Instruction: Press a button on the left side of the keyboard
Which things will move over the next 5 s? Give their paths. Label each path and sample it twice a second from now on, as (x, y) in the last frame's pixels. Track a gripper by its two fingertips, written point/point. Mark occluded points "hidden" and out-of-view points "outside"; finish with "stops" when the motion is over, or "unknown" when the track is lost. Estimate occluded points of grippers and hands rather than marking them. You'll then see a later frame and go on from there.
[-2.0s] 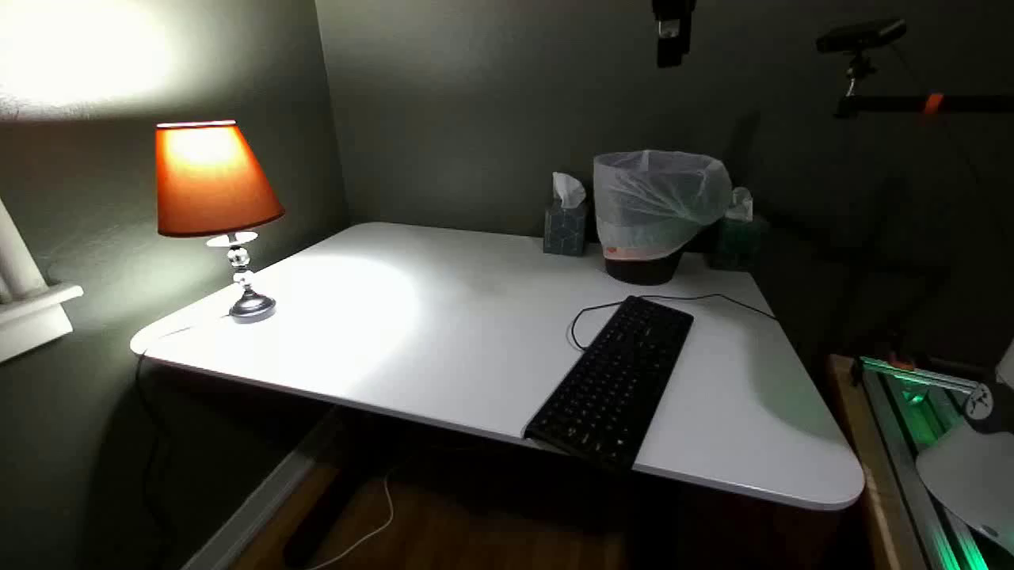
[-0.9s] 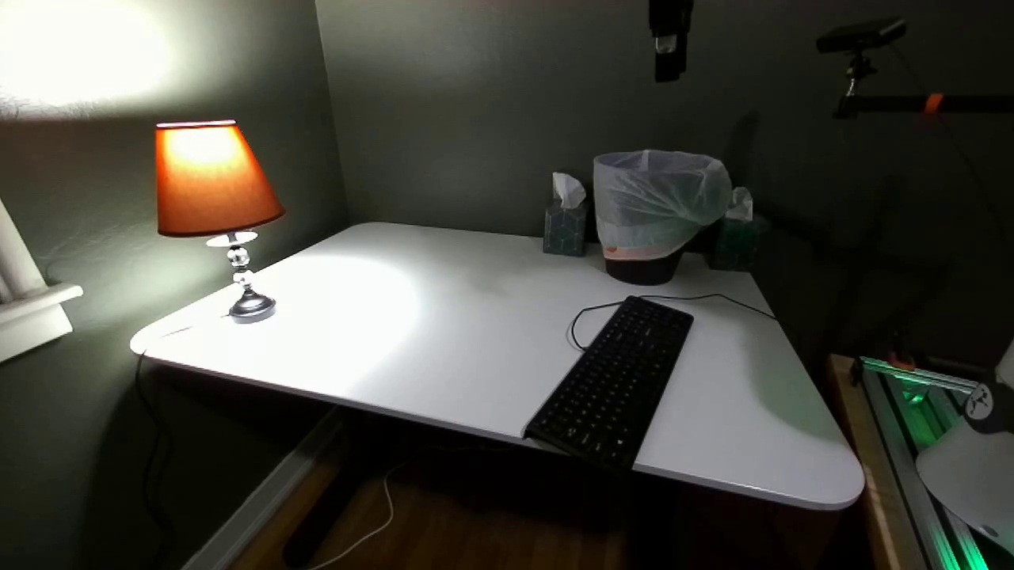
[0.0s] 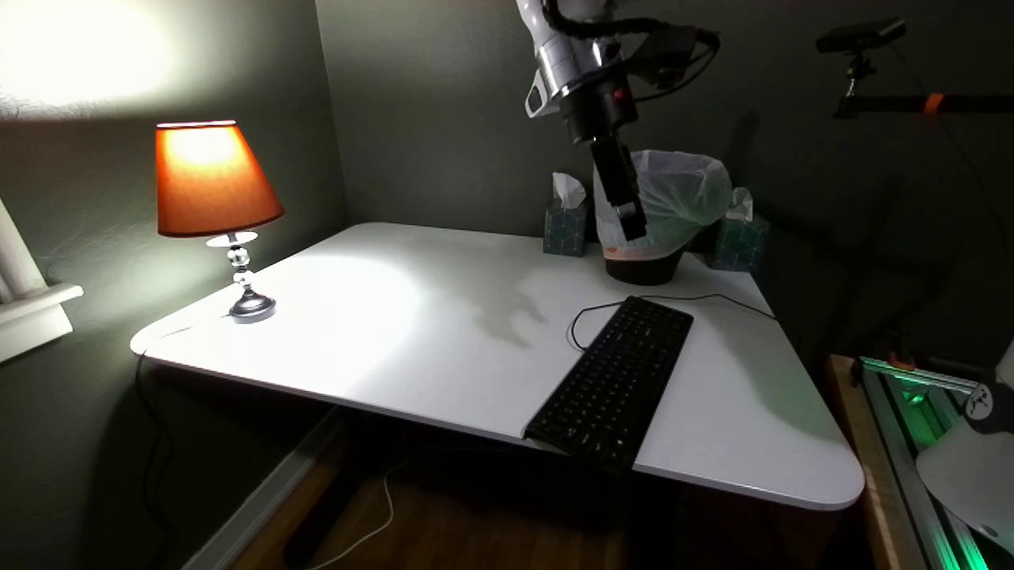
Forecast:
gripper: (640, 225)/(639, 236) (638, 229)/(637, 240) (637, 238)/(635, 253) (614, 285)/(612, 314) (609, 324)/(605, 354) (611, 363)/(608, 374) (627, 389)/(627, 389) (633, 402)/(633, 402) (629, 410)/(629, 410) (618, 418)/(618, 419) (609, 425)/(609, 425)

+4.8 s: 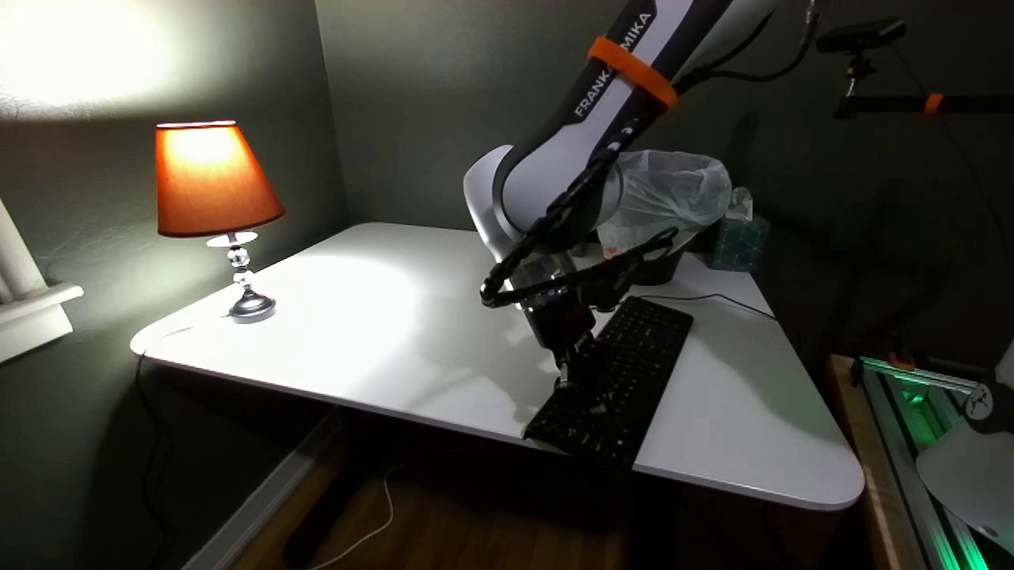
gripper: (612, 422)/(612, 423) (608, 430)/(608, 430) (610, 436)/(609, 437) (609, 438)/(609, 438) (613, 438)/(613, 439) (613, 438)/(613, 438) (593, 430)/(593, 431) (568, 423)/(568, 423) (554, 402)/(541, 424) (545, 355)/(517, 397) (555, 330)/(528, 374)

